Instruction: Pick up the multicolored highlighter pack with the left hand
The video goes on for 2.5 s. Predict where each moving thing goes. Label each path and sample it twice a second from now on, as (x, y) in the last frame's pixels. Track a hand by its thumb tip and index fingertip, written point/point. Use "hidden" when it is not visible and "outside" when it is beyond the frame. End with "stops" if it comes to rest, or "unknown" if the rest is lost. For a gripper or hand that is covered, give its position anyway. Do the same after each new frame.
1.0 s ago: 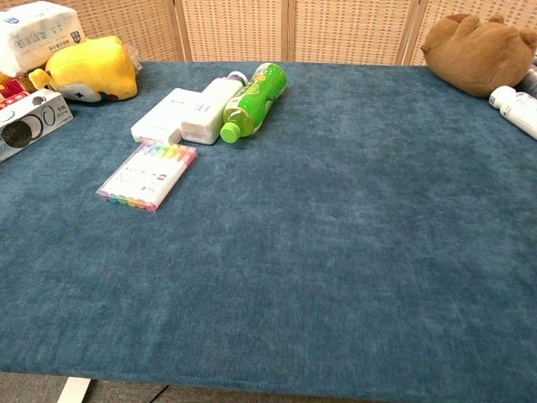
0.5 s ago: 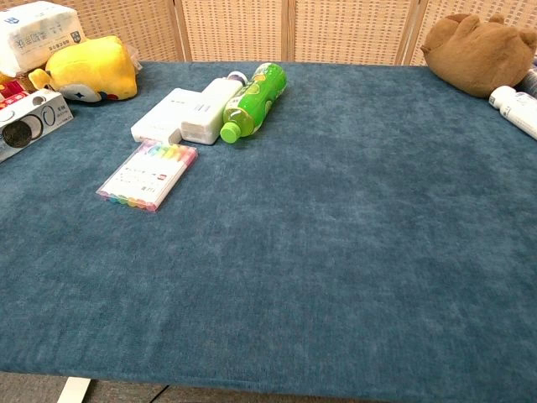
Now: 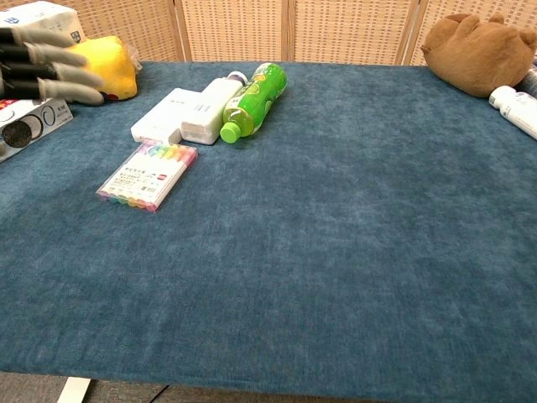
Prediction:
multicolored highlighter pack: (149, 175) (149, 175) (150, 175) (158, 173) (164, 139) (163, 98)
left robot hand: (3, 151)/(102, 99) (73, 173)/(167, 161) (105, 182)/(195, 176) (117, 186)/(199, 184) (119, 157)/(203, 151) (115, 119)/(204, 108)

